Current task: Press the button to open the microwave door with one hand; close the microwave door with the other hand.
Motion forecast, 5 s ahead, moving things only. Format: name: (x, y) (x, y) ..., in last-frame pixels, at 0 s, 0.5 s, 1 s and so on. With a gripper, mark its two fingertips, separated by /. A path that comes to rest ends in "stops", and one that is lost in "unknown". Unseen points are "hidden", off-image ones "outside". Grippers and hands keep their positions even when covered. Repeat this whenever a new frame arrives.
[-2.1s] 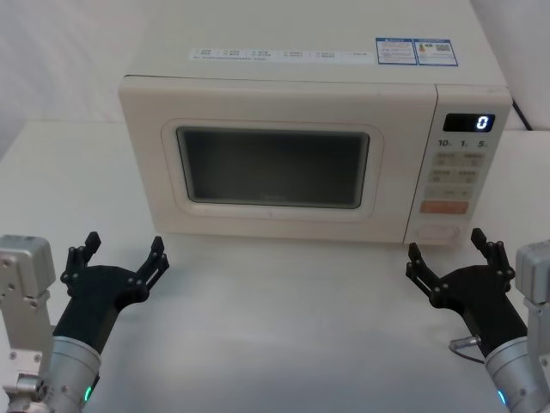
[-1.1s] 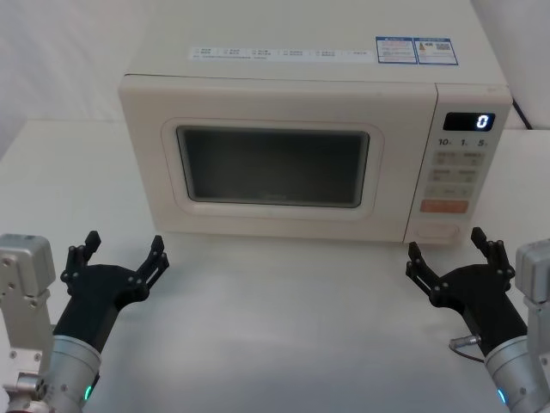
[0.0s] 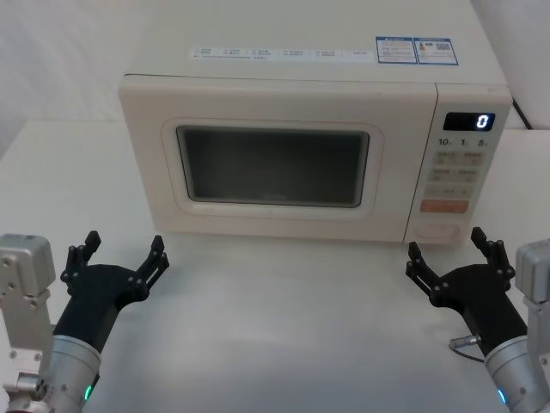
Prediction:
robot's right gripper: (416, 238)/(477, 226) (421, 236)/(471, 226) (436, 234)/(457, 230) (448, 235)/(449, 235) (447, 235)/(449, 234) (444, 239)/(446, 239) (439, 237)/(441, 237) (440, 231)/(441, 231) (439, 224)/(441, 224) stops

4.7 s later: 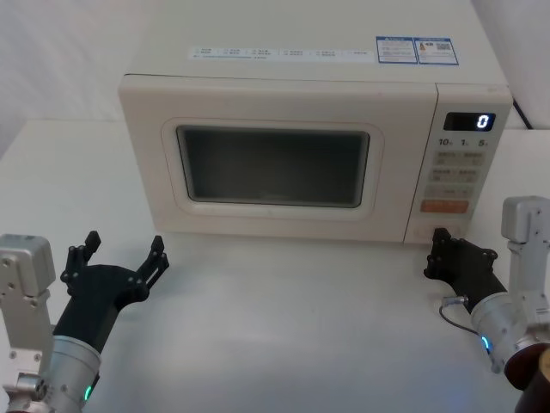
cream microwave door with window: (278, 157) (278, 157) (278, 157) (278, 157) (266, 197) (234, 234) (195, 253) (180, 261) stops
robot's right gripper: (441, 226)/(442, 226) (439, 225)/(441, 225) (439, 222)/(440, 222) (437, 219)/(439, 219) (436, 217)/(437, 217) (440, 218)/(441, 217) (446, 228)/(447, 227) (439, 233)/(443, 231) (429, 234)/(453, 224) (415, 252)/(461, 229) (413, 253)/(463, 229)

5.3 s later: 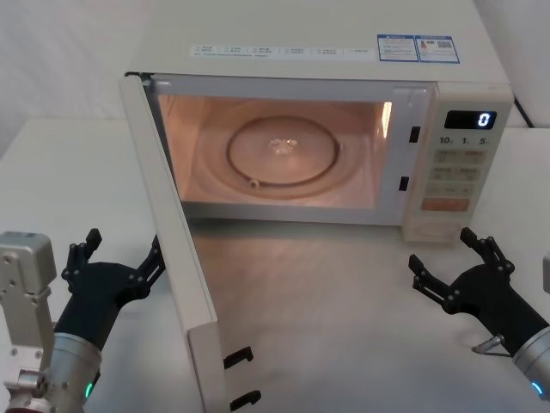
robot's left gripper: (97, 234)/(156, 238) (97, 234)/(156, 238) (97, 234)/(156, 238) (97, 234)/(156, 238) (97, 234)/(156, 238) (97, 234)/(156, 238) (97, 234)/(156, 238) (100, 234)/(153, 237) (114, 235)/(139, 236) (124, 239)/(126, 239) (124, 239)/(126, 239)

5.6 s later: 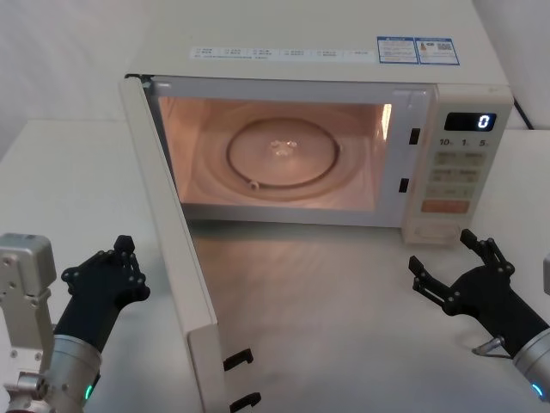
cream microwave door with window: (180, 261) (180, 261) (180, 261) (180, 261) (200, 255) (241, 236) (263, 214) (273, 196) (277, 181) (279, 170) (279, 164)
robot's left gripper: (124, 239)/(126, 239) (119, 246)/(121, 246) (89, 247)/(91, 248) (80, 224)/(82, 224) (148, 199)/(150, 200) (218, 186)/(220, 187) (257, 166)/(258, 167) (269, 153)/(271, 154) (281, 137)/(283, 138) (288, 132)/(290, 133) (291, 126)/(292, 127)

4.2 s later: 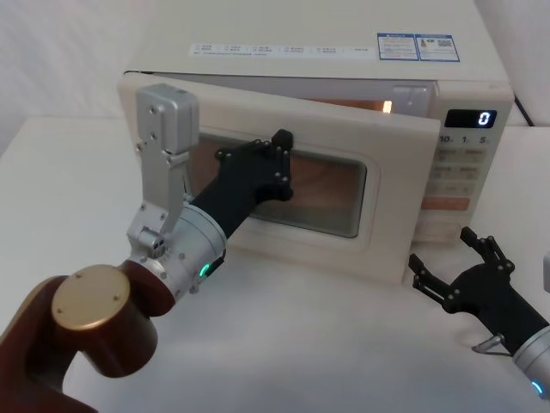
cream microwave door with window: (278, 176) (279, 167) (279, 162) (279, 162) (279, 162) (278, 162) stops
robot's left gripper: (286, 137)/(287, 138) (290, 128)/(291, 128) (292, 122)/(293, 122) (295, 116)/(296, 117) (295, 116)/(296, 116) (292, 116)/(294, 117) (290, 114)/(291, 115) (289, 114)/(291, 114) (290, 130)/(292, 130) (252, 153)/(259, 155) (180, 183)/(213, 188)

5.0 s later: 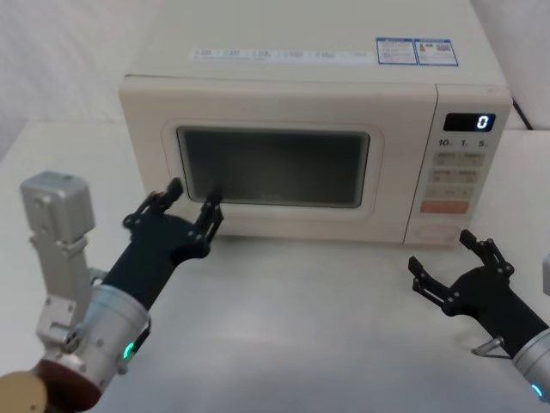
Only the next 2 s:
robot's left gripper: (180, 183)/(213, 188) (123, 211)/(181, 216) (113, 227)/(171, 231) (111, 249)/(168, 251) (111, 248)/(168, 251)

